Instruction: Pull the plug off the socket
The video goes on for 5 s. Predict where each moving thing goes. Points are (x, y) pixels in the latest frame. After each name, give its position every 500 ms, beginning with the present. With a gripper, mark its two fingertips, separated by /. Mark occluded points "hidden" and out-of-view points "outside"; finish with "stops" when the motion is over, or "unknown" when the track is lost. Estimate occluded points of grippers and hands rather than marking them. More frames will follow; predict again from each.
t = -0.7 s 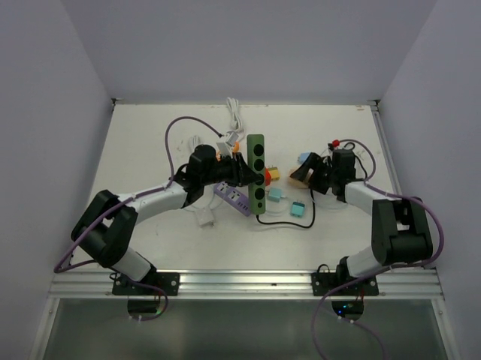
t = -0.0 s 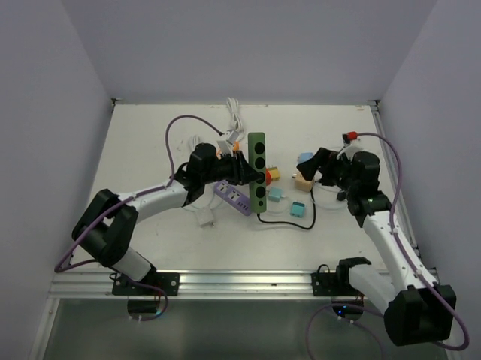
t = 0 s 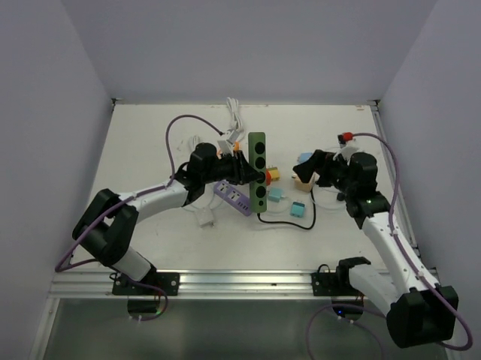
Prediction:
green power strip: (257, 173) (259, 169) (261, 166) (265, 166) (267, 169) (249, 207) (230, 246) (228, 252) stops
robot's left gripper: (257, 175)/(262, 176) (259, 173)/(264, 174) (262, 170)/(267, 171) (259, 162)/(274, 164) (229, 122)/(249, 122) (164, 101)/(192, 102) (160, 135)/(187, 137) (158, 143)/(186, 145) (158, 144)/(186, 147) (156, 145)/(184, 147) (145, 147)/(175, 146)
robot's right gripper: (294, 168)/(314, 169) (256, 200)/(274, 190) (258, 196)/(268, 191) (261, 194)/(272, 189) (265, 200)/(276, 195) (255, 238)/(261, 226) (255, 260)/(254, 246) (254, 258)/(254, 244) (256, 261)/(256, 239) (270, 196)/(291, 178) (318, 167)/(345, 173)

